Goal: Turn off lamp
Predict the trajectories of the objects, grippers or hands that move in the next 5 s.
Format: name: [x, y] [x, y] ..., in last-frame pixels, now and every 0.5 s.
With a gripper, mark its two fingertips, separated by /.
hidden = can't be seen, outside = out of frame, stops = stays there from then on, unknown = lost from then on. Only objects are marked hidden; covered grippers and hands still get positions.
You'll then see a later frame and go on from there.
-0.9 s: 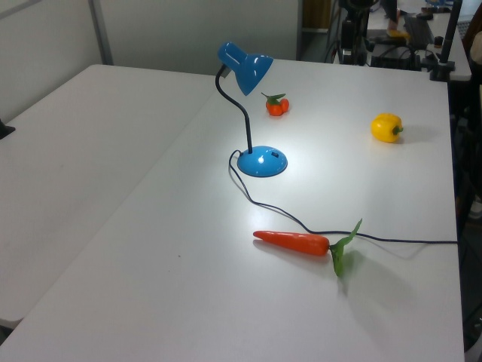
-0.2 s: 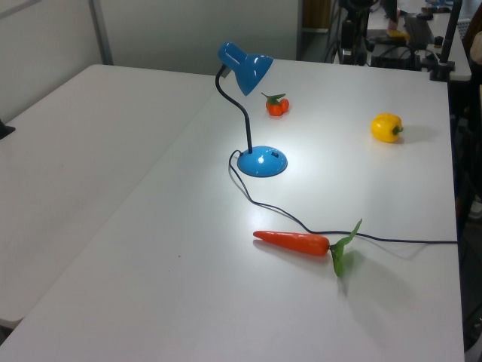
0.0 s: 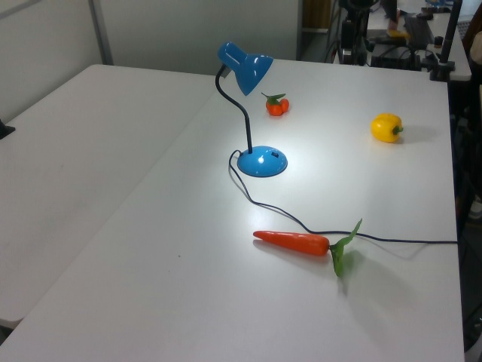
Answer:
gripper: [355, 48]/[347, 63] [355, 50]/[348, 64] [351, 60]/[351, 62] [348, 66]/[348, 66] [336, 95]/[336, 95] [314, 119]/[314, 119] [290, 143]/[290, 144] [278, 150]/[278, 150] [278, 151]/[278, 151] [278, 152]/[278, 152] [284, 157]/[284, 157]

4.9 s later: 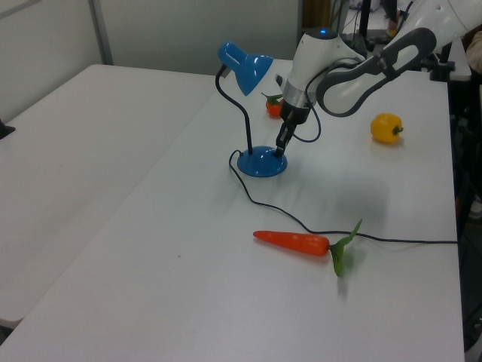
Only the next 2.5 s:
gripper: [280, 154]/[280, 154] [299, 158]/[299, 159] [320, 127]/[320, 127] [331, 87]/[331, 87] [343, 57]/[342, 58] [351, 46]/[345, 56]

